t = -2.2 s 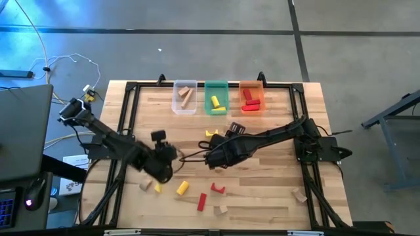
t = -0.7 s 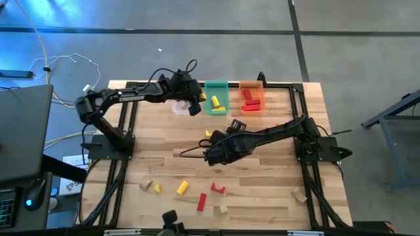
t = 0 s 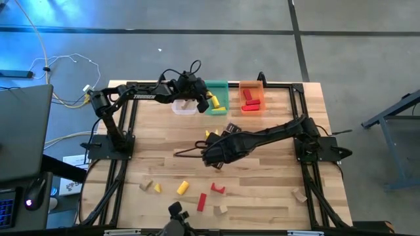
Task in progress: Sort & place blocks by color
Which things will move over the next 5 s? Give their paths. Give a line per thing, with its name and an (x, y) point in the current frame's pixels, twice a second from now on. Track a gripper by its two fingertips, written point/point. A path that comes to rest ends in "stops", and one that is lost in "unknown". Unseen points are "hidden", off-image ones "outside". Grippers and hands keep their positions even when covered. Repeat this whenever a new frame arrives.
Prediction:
yellow cube: (209, 94) (209, 99) (209, 104) (209, 106) (209, 106) (209, 106) (209, 106) (209, 106) (209, 106) hidden (209, 106)
yellow cylinder: (215, 102) (219, 101) (222, 101) (224, 100) (224, 100) (224, 100) (224, 100) (224, 100) (224, 100) hidden (224, 100)
robot's left gripper: (209, 92)/(211, 97) (202, 91)/(206, 98) (185, 92)/(189, 99) (179, 110)/(182, 118) (175, 120)/(178, 128) (173, 124)/(176, 132) (173, 126)/(175, 134) (173, 134)/(175, 143) (171, 148)/(171, 158) (168, 157)/(166, 167) (162, 168)/(160, 178)
robot's right gripper: (217, 146)/(221, 139) (219, 165)/(222, 157) (214, 183)/(216, 174) (214, 191)/(216, 182) (216, 195)/(218, 187) (216, 191)/(217, 188) (215, 178)/(215, 178) (220, 153)/(220, 153) (224, 128)/(224, 128) (236, 108)/(236, 107) (245, 95)/(245, 95)

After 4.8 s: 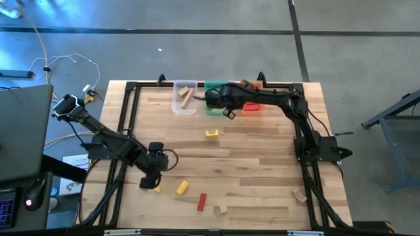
red arch block: hidden (250, 90) (250, 90) (245, 99) (244, 102) (244, 102) (244, 102) (244, 102) hidden hidden hidden
yellow cylinder: (182, 187) (182, 187) (182, 187) (182, 187) (182, 187) (182, 187) (184, 188) (184, 186) hidden (184, 146) (185, 144)
robot's left gripper: (164, 165)/(162, 175) (159, 173)/(157, 183) (167, 178)/(164, 188) (172, 172)/(173, 182) (179, 172)/(181, 181) (185, 178)/(188, 187) (184, 182)/(187, 191) (184, 182)/(186, 187) (185, 165)/(186, 169) (183, 149)/(184, 153) (183, 140)/(185, 145)
robot's right gripper: (242, 98)/(242, 98) (245, 93)/(245, 93) (246, 89)/(247, 89) (244, 89)/(249, 87) (242, 92)/(246, 88) (238, 94)/(242, 91) (235, 99)/(239, 95) (237, 100)/(240, 96) (234, 102)/(237, 97) (237, 106)/(240, 101) (235, 112)/(238, 107)

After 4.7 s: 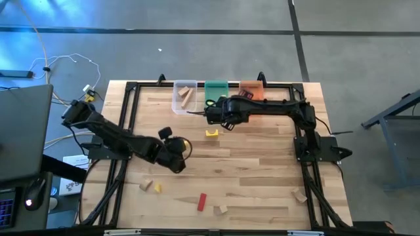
yellow cylinder: (184, 146) (186, 141) (194, 131) (201, 111) (203, 91) (210, 94) (214, 99) (212, 98) stops
robot's left gripper: (183, 143)/(185, 147) (183, 140)/(185, 145) (193, 130)/(195, 134) (203, 109)/(205, 112) (204, 90)/(206, 93) (211, 91)/(214, 94) (211, 93)/(215, 97) (212, 96)/(216, 101) (206, 108)/(208, 114) (206, 121)/(207, 129) (207, 125)/(208, 133)
robot's right gripper: (236, 109)/(239, 104) (245, 117)/(248, 112) (251, 126)/(255, 122) (241, 131)/(245, 128) (232, 130)/(236, 127) (232, 129)/(236, 126) (232, 133)/(236, 129) (231, 138)/(235, 134) (237, 156)/(241, 152) (256, 176)/(260, 173) (276, 187)/(282, 184)

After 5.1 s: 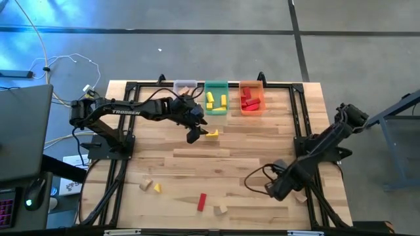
plain wooden arch block: (299, 195) (299, 195) hidden hidden hidden hidden hidden hidden hidden (268, 174) (251, 154)
robot's left gripper: (207, 125)/(208, 133) (207, 125)/(208, 133) (207, 125)/(208, 133) (207, 125)/(208, 133) (207, 124)/(208, 133) (207, 124)/(208, 133) (207, 124)/(208, 133) (207, 124)/(208, 133) (203, 118)/(205, 126) (196, 105)/(198, 114) (188, 106)/(190, 114)
robot's right gripper: (279, 188)/(285, 185) (289, 186)/(294, 183) (293, 190)/(297, 186) (298, 193)/(302, 188) (298, 192)/(299, 186) (296, 192)/(295, 186) (298, 194)/(298, 188) (300, 191)/(300, 190) (293, 186)/(293, 186) (273, 170)/(273, 170) (255, 150)/(255, 150)

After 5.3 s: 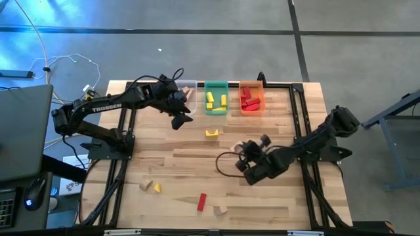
plain wooden arch block: (238, 147) (219, 140) (208, 135) (204, 133) (203, 131) (203, 131) (196, 116) (190, 100) (188, 92) (187, 94) (183, 100)
robot's left gripper: (190, 112)/(192, 119) (193, 118)/(196, 124) (199, 126)/(200, 132) (201, 130)/(201, 135) (201, 130)/(201, 135) (201, 130)/(201, 133) (200, 125)/(200, 128) (183, 99)/(185, 102) (178, 94)/(181, 97) (179, 97)/(183, 101) (179, 101)/(184, 107)
robot's right gripper: (241, 144)/(241, 144) (223, 134)/(223, 134) (211, 131)/(211, 131) (207, 130)/(207, 130) (205, 126)/(205, 126) (205, 127)/(206, 124) (207, 124)/(211, 115) (208, 125)/(212, 117) (207, 129)/(211, 120) (207, 130)/(211, 121) (207, 132)/(209, 123)

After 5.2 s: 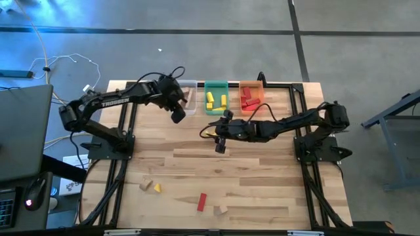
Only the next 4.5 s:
yellow arch block: (212, 133) (212, 133) (212, 133) (212, 133) (212, 133) (210, 131) (204, 125) (209, 109) (214, 101) (216, 101)
robot's left gripper: (180, 107)/(184, 113) (175, 128)/(176, 136) (172, 140)/(173, 148) (175, 146)/(177, 154) (176, 152)/(176, 161) (174, 159)/(173, 168) (166, 165)/(166, 174) (155, 166)/(157, 175) (148, 173)/(151, 180) (143, 178)/(147, 185)
robot's right gripper: (206, 133)/(208, 125) (207, 138)/(209, 130) (209, 136)/(211, 128) (213, 136)/(214, 128) (215, 138)/(216, 133) (212, 137)/(213, 133) (205, 131)/(206, 128) (208, 111)/(211, 108) (216, 104)/(220, 101) (214, 105)/(219, 102)

